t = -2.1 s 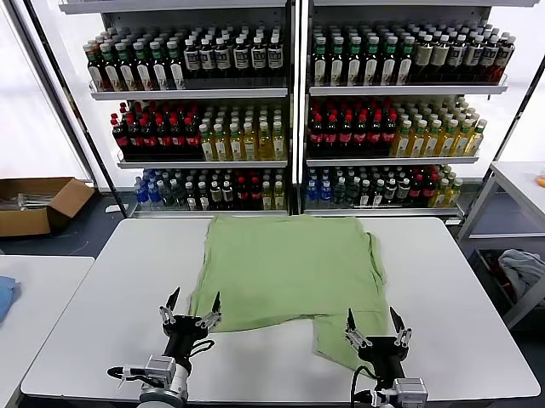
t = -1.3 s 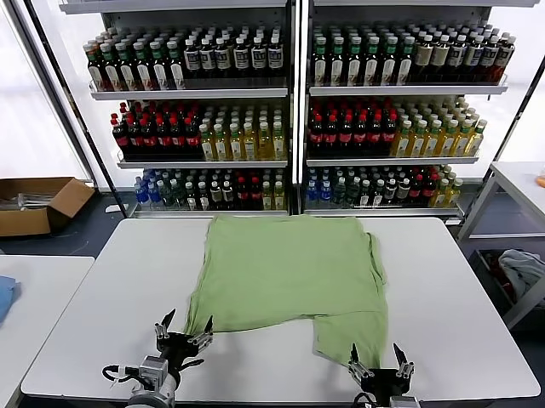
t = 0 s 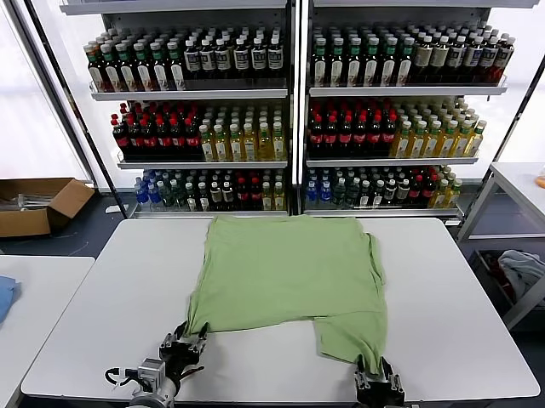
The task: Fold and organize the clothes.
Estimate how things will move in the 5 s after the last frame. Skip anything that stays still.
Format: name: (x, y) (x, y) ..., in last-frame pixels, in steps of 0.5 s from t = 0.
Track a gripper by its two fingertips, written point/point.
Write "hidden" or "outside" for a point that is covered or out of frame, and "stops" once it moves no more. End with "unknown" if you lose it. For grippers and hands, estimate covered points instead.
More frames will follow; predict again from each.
green polo shirt: (291, 276) (291, 270) (290, 264) (290, 258) (288, 255) (286, 253) stops
robot's left gripper: (188, 326)/(205, 328) (197, 327)/(199, 328) (196, 305)/(197, 305) (199, 275)/(201, 275) (198, 259)/(200, 259) (199, 256)/(201, 256) (189, 255)/(205, 255) (178, 265)/(208, 266) (178, 271)/(208, 273) (177, 269)/(206, 271) (175, 273)/(203, 275)
robot's right gripper: (377, 363)/(364, 362) (373, 353)/(370, 352) (380, 311)/(378, 310) (381, 267)/(378, 267) (360, 243)/(358, 243) (355, 242)/(352, 242) (367, 248)/(347, 244) (389, 271)/(358, 265) (390, 285)/(359, 279) (385, 288)/(353, 283) (380, 291)/(351, 286)

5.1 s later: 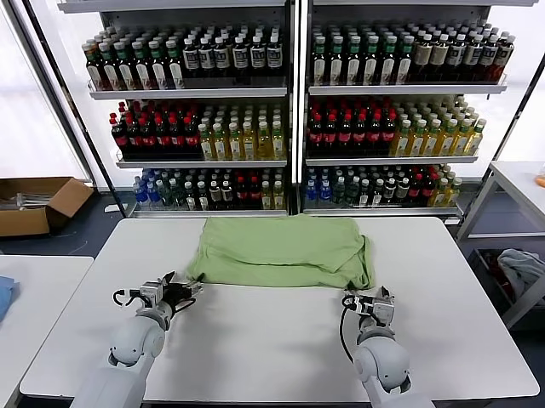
green polo shirt: (284, 252) (284, 252) (286, 258) (286, 267) (283, 272) (281, 274) (278, 276) (281, 276) (288, 291) (295, 309) (294, 318)
robot's left gripper: (176, 274)/(202, 276) (188, 279)/(198, 280) (199, 288)/(200, 288) (200, 303)/(202, 303) (199, 326)/(201, 326) (194, 322)/(196, 323) (193, 322)/(195, 322) (193, 322)/(195, 323) (188, 323)/(190, 323) (183, 352)/(185, 352) (169, 345)/(186, 349)
robot's right gripper: (379, 292)/(353, 288) (370, 292)/(362, 291) (373, 292)/(371, 292) (388, 315)/(386, 315) (397, 317)/(388, 316) (398, 293)/(370, 290) (388, 289)/(371, 287) (381, 292)/(378, 291) (388, 311)/(385, 310) (405, 347)/(400, 347) (438, 335)/(408, 329)

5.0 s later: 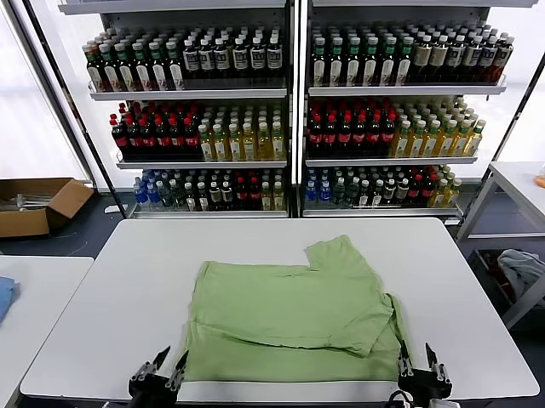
green polo shirt: (294, 318) (294, 318) (294, 318) (294, 318) (294, 318) (293, 317) (290, 315) (288, 313) (287, 310) (285, 315) (285, 325)
robot's left gripper: (169, 345)/(186, 349) (167, 286)/(205, 297) (181, 251)/(214, 260) (197, 251)/(226, 258) (201, 257)/(227, 264) (201, 265)/(226, 272) (207, 269)/(221, 273) (215, 270)/(216, 271) (212, 259)/(213, 259) (206, 261)/(207, 262) (210, 285)/(212, 285)
robot's right gripper: (438, 335)/(408, 329) (428, 269)/(390, 269) (387, 231)/(357, 238) (373, 224)/(346, 227) (360, 234)/(334, 236) (356, 240)/(330, 242) (350, 247)/(335, 248) (345, 248)/(343, 248) (341, 230)/(339, 230) (352, 241)/(350, 241) (372, 278)/(369, 278)

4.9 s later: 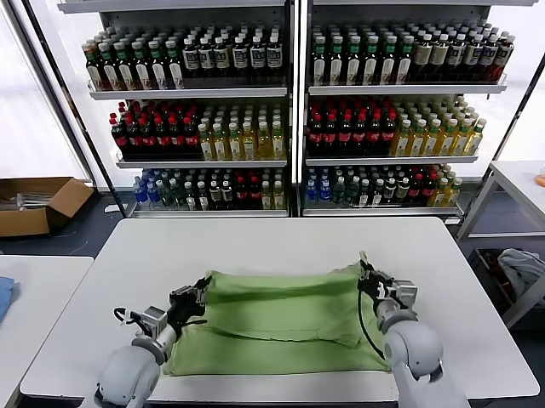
green polo shirt: (284, 323) (285, 333) (286, 335) (286, 337) (287, 337) (287, 337) (287, 337) (287, 337) (286, 337) (267, 334) (191, 325)
robot's left gripper: (209, 278)/(211, 279) (206, 304)/(208, 304) (203, 313)/(205, 313) (200, 315)/(202, 316) (194, 308)/(206, 312) (178, 297)/(210, 308) (174, 311)/(208, 317) (171, 323)/(204, 326) (180, 326)/(199, 327) (180, 321)/(183, 321) (88, 291)/(90, 291)
robot's right gripper: (369, 271)/(367, 271) (378, 296)/(375, 296) (378, 309)/(375, 309) (381, 313)/(378, 313) (387, 321)/(371, 321) (404, 301)/(367, 301) (407, 285)/(368, 284) (406, 283)/(366, 282) (408, 282)/(368, 281) (413, 278)/(372, 277) (412, 275)/(372, 273)

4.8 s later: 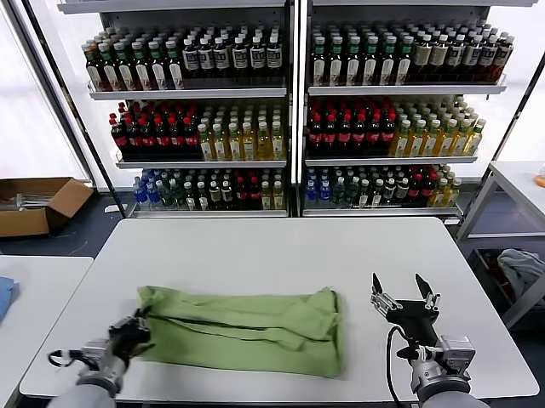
green polo shirt: (243, 331) (112, 314) (141, 317) (157, 319) (163, 320) stops
robot's left gripper: (143, 304)/(145, 304) (22, 275)/(25, 275) (104, 276)/(107, 276) (185, 291)/(188, 291) (203, 300)/(213, 302) (201, 280)/(230, 281) (122, 288)/(157, 289) (101, 304)/(136, 304) (108, 307)/(140, 304) (121, 312)/(144, 309) (132, 312)/(137, 312)
robot's right gripper: (415, 276)/(374, 274) (410, 276)/(370, 275) (414, 284)/(375, 281) (416, 290)/(376, 286) (412, 291)/(372, 288) (407, 291)/(367, 288) (399, 290)/(360, 288) (398, 291)/(359, 290) stops

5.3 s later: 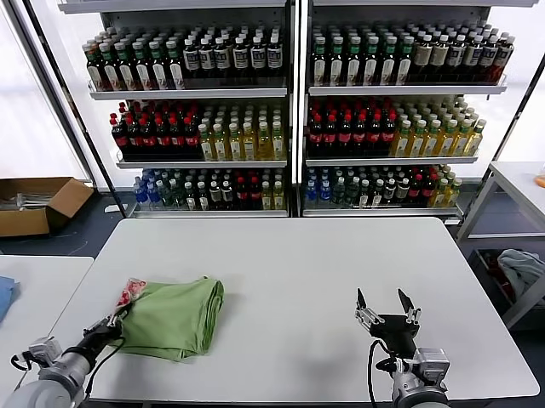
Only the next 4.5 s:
green polo shirt: (166, 318) (99, 306) (97, 302) (188, 313) (248, 321) (248, 321) (247, 321) (246, 320) (260, 318) (301, 312)
robot's left gripper: (128, 305)/(130, 305) (44, 285)/(46, 284) (81, 274)/(83, 274) (233, 304)/(236, 305) (268, 289)/(285, 291) (219, 280)/(250, 282) (169, 276)/(203, 278) (156, 276)/(191, 277) (154, 277)/(188, 276) (161, 278)/(195, 277)
robot's right gripper: (398, 291)/(359, 290) (392, 289)/(354, 288) (398, 293)/(360, 291) (401, 300)/(363, 297) (395, 304)/(358, 302) (348, 308)/(316, 303) (310, 310)/(283, 304) (296, 312)/(279, 309) (300, 307)/(297, 306) (358, 295)/(356, 295)

